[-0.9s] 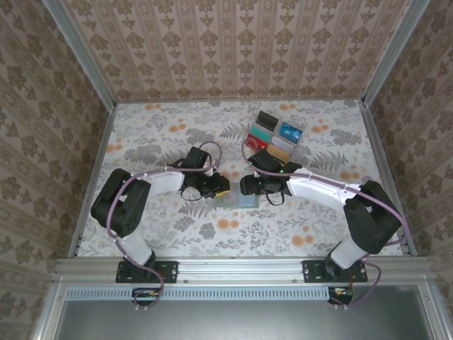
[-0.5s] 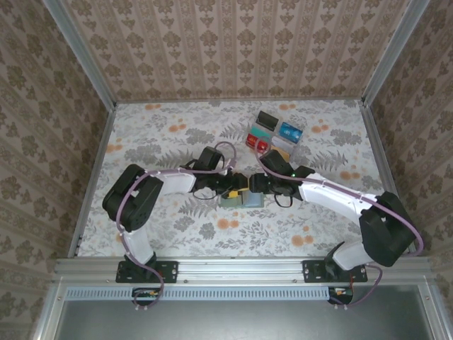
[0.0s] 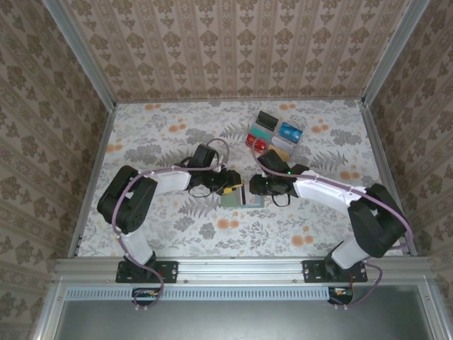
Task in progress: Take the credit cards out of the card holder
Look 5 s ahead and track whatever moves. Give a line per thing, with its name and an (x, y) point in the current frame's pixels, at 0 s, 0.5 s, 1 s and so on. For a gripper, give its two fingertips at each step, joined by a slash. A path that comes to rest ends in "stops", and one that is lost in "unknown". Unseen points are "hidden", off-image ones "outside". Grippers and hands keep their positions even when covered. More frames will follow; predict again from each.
white card with black stripe: (246, 195) (245, 197) (238, 191) (229, 183) (225, 168) (230, 152) (239, 145) (251, 138) (277, 140) (282, 143) (283, 143)
robot's left gripper: (235, 190)/(242, 186) (236, 194)/(241, 191) (239, 193)/(242, 191) (229, 189)/(229, 189) (220, 167)/(220, 167) (220, 152)/(220, 152) (219, 151)/(219, 151) (187, 172)/(200, 157) (171, 182)/(186, 167) (173, 184)/(187, 169) (174, 185)/(188, 170)
robot's right gripper: (253, 188)/(262, 189) (250, 194)/(256, 194) (249, 194)/(255, 194) (250, 192)/(257, 193) (235, 165)/(247, 170) (227, 152)/(230, 156) (230, 146)/(231, 147) (252, 135)/(253, 135) (276, 135)/(276, 135) (278, 142)/(279, 141) (280, 144)/(282, 142)

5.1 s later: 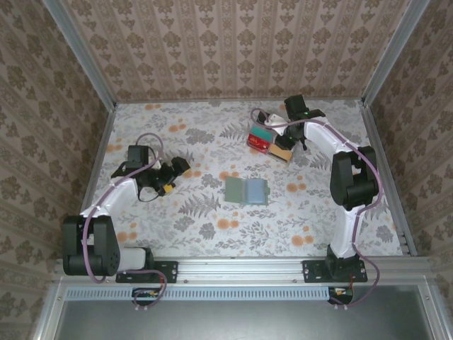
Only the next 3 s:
robot's left gripper: (175, 185)/(188, 170) (174, 185)/(188, 170) (149, 172)/(170, 162) (114, 174)/(140, 165) (123, 171)/(148, 165) (134, 166)/(158, 165) (133, 160)/(158, 159)
robot's right gripper: (280, 145)/(282, 141) (277, 141)/(283, 135) (295, 125)/(316, 119) (318, 155)/(346, 159) (313, 159)/(338, 163) (306, 156)/(331, 158) (307, 156)/(332, 158)

